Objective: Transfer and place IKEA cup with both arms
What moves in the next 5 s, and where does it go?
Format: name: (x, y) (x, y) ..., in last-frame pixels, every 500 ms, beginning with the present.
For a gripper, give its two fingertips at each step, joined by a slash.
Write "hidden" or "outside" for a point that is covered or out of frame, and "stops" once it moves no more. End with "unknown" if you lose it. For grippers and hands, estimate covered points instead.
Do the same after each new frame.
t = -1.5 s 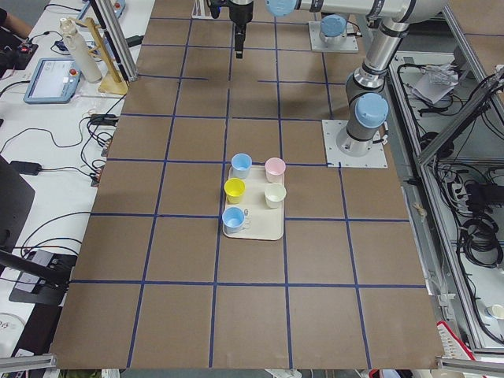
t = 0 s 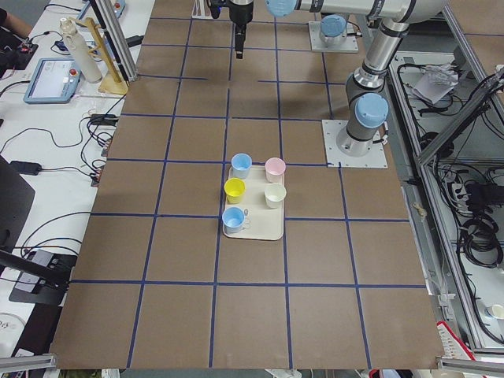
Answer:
robot's left gripper: (240, 58)/(241, 43) (240, 58)/(242, 43) (240, 58)/(242, 43) (240, 57)/(242, 42) (240, 51)/(242, 34) (246, 56)/(247, 36) (249, 64)/(247, 39) (248, 63)/(243, 39) (248, 52)/(242, 30) (250, 42)/(244, 21) (244, 43)/(238, 22)
robot's right gripper: outside outside outside outside outside outside outside/(239, 1) outside/(245, 5) outside/(245, 10) (233, 1)/(243, 14) (234, 2)/(243, 15)

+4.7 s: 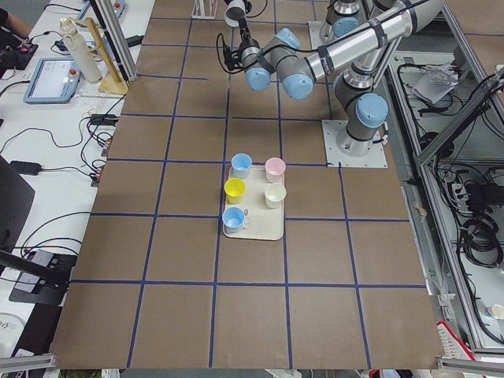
grey cup: (235, 14) (235, 14) (235, 15) (235, 15) (236, 15) (236, 14) (238, 17) (242, 22) (253, 61) (264, 99) (276, 133)
robot's left gripper: (247, 43)/(242, 21) (244, 40)/(238, 20) (244, 37)/(239, 17) (242, 33)/(237, 17) (239, 27)/(237, 20) (239, 23)/(239, 22) (239, 23)/(239, 22) (245, 33)/(245, 32) (255, 73)/(255, 72) (267, 112)/(267, 111) (284, 152)/(284, 151)
robot's right gripper: (234, 2)/(243, 15) (234, 3)/(244, 15) (233, 4)/(243, 17) (233, 5)/(243, 17) (233, 5)/(243, 17) (233, 5)/(243, 17) outside/(243, 14) outside/(232, 1) outside outside outside

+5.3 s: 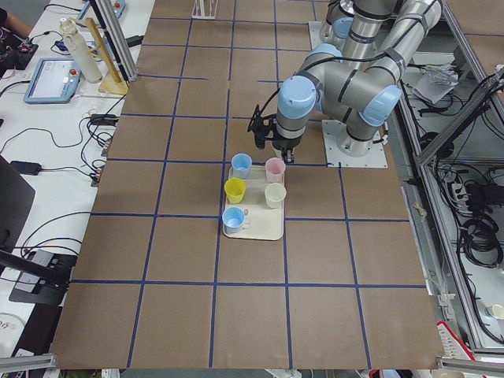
grey cup: (283, 149) (280, 176) (276, 204) (273, 225) stops
robot's left gripper: (285, 181)/(285, 180) (280, 222)/(280, 221) (271, 232)/(271, 231) (268, 229)/(268, 228) (268, 231)/(268, 230) (269, 231)/(269, 230) (270, 231)/(270, 230) (271, 231)/(271, 231) (271, 235)/(271, 228) (269, 233)/(270, 217) (250, 193)/(251, 168)

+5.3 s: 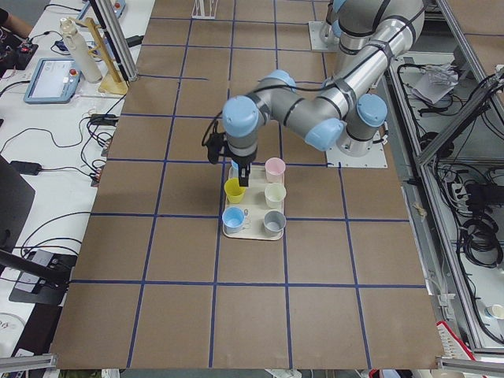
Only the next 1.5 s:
robot's left gripper: (237, 157)/(238, 134) (234, 91)/(233, 74) (237, 66)/(236, 51) (236, 63)/(236, 48)

